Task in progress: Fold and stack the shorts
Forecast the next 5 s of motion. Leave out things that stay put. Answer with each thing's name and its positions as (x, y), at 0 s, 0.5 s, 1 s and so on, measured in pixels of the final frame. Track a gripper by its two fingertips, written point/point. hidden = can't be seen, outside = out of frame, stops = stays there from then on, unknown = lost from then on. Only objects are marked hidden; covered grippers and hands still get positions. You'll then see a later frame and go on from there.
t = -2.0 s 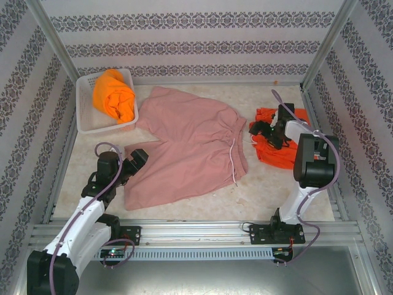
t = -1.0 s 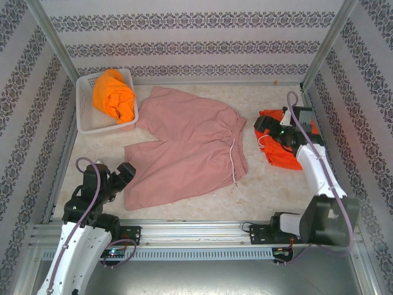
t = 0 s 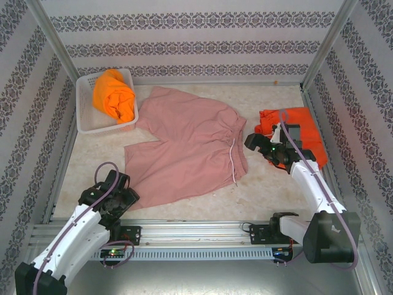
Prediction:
pink shorts: (185, 148) (185, 148) (185, 147) (186, 145) (186, 133) (172, 137) (176, 141) (181, 140) (182, 137) stops
robot's left gripper: (125, 208)/(135, 199) (128, 203)/(130, 202) (129, 193)/(130, 193) (130, 190)/(130, 190) (117, 161)/(117, 161) (104, 133)/(104, 133) (118, 119)/(118, 119) (132, 108)/(132, 108) (134, 104)/(134, 104) (124, 97)/(139, 83) (143, 130)/(157, 118)
robot's right gripper: (247, 142)/(263, 152) (238, 151)/(254, 160) (237, 164)/(248, 170) (238, 168)/(241, 170) (247, 155)/(247, 155) (250, 149)/(250, 149) (250, 151)/(250, 151) (251, 147)/(252, 147) (248, 133)/(249, 135) (253, 105)/(256, 120) (218, 120)/(225, 134)

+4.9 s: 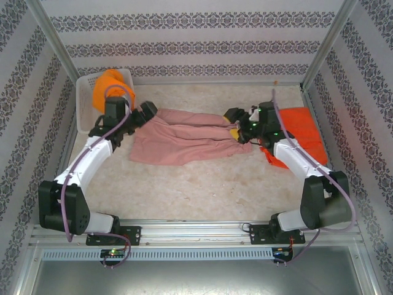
pink shorts: (184, 136) (184, 136) (186, 134) (187, 141) (186, 146) (186, 147) (188, 150) (189, 152) stops
robot's left gripper: (139, 121)/(154, 108) (146, 139)/(161, 127) (145, 151)/(159, 140) (142, 161)/(156, 150) (134, 150)/(148, 140) (144, 150)/(157, 139) (138, 159)/(153, 150) (129, 163)/(145, 153) (128, 165)/(144, 156) (127, 168)/(144, 158) (122, 150)/(139, 141)
robot's right gripper: (224, 116)/(231, 130) (210, 120)/(218, 134) (214, 108)/(220, 122) (215, 109)/(221, 126) (216, 106)/(223, 122) (221, 134)/(230, 149) (227, 145)/(236, 159) (227, 148)/(235, 163) (235, 128)/(242, 144) (234, 129)/(241, 145) (239, 121)/(246, 136)

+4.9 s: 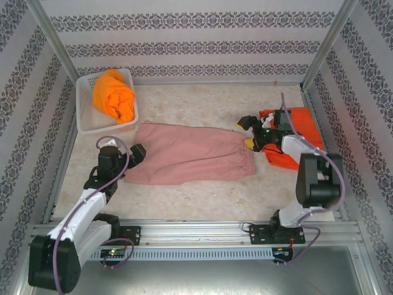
pink shorts: (189, 154) (189, 154) (182, 155) (179, 155) stops
robot's left gripper: (124, 157)/(141, 148) (127, 150)/(143, 141) (129, 150)/(144, 140) (156, 139)/(166, 135) (219, 148)/(222, 148) (220, 167)/(222, 166) (217, 167)/(218, 167) stops
robot's right gripper: (237, 125)/(244, 141) (240, 142)/(248, 157) (229, 156)/(240, 169) (235, 149)/(249, 158) (247, 149)/(261, 160) (245, 153)/(257, 162) (234, 160)/(244, 168) (229, 163)/(239, 170) (228, 166)/(235, 171) stops

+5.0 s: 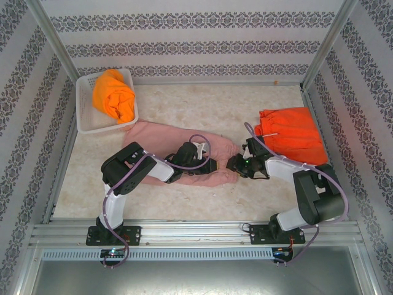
pink shorts: (177, 156) (176, 155) (183, 153) (202, 149) (212, 146) (209, 146) (202, 148) (199, 149) stops
robot's left gripper: (216, 166)/(217, 166) (213, 165)/(214, 165) (194, 147)/(201, 147) (169, 150)/(180, 148) (163, 160)/(173, 159) (168, 167)/(170, 167) (170, 170)/(171, 170) (172, 169)/(172, 169) (162, 162)/(172, 160) (162, 149)/(173, 146) (171, 154)/(178, 152)
robot's right gripper: (227, 167)/(233, 170) (229, 165)/(229, 165) (239, 155)/(240, 155) (258, 139)/(258, 139) (260, 120)/(261, 120) (247, 117)/(247, 117) (218, 122)/(219, 122) (191, 129)/(191, 129) (158, 126)/(177, 126) (200, 128)/(217, 135) (206, 142)/(223, 149)

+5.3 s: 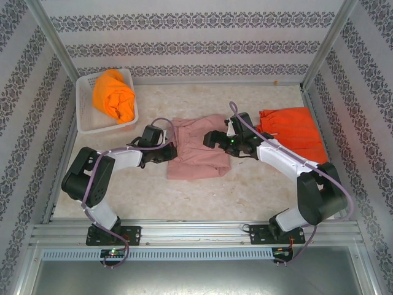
pink shorts: (198, 148) (192, 150) (186, 155) (186, 155) (186, 155) (186, 155) (184, 155) stops
robot's left gripper: (176, 153)/(176, 153) (173, 137)/(173, 137) (160, 170)/(163, 168) (154, 135)/(163, 133) (158, 145)/(167, 144) (162, 144)/(166, 143) (162, 135)/(162, 135) (149, 155)/(149, 155) (146, 149)/(151, 147) (150, 145)/(158, 141) (161, 171)/(169, 167)
robot's right gripper: (205, 142)/(222, 149) (205, 143)/(221, 150) (200, 151)/(216, 157) (200, 153)/(216, 160) (197, 153)/(214, 159) (196, 155)/(212, 160) (195, 157)/(211, 161) (192, 160)/(208, 165) (192, 161)/(208, 166) (180, 128)/(195, 134) (171, 122)/(184, 130)

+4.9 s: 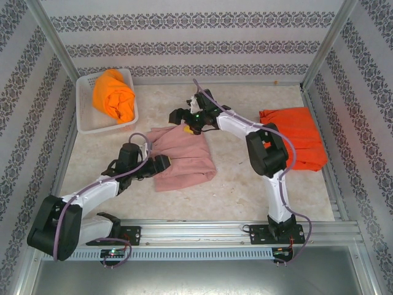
pink shorts: (181, 156) (181, 155) (182, 154) (182, 154) (182, 153) (182, 152) (183, 152) (193, 149) (222, 139) (244, 133) (263, 127)
robot's left gripper: (163, 166)/(171, 162) (161, 171)/(169, 167) (158, 152)/(170, 148) (161, 161)/(173, 157) (162, 160)/(173, 157) (162, 160)/(173, 156) (162, 159)/(173, 156) (158, 160)/(170, 156) (155, 159)/(170, 155) stops
robot's right gripper: (170, 122)/(184, 129) (171, 117)/(183, 127) (176, 108)/(190, 116) (198, 122)/(213, 127) (201, 141)/(215, 144) (196, 145)/(206, 147) (197, 147)/(201, 148) (208, 145)/(209, 145) (238, 128)/(239, 128) (253, 119)/(253, 119) (267, 114)/(267, 114)

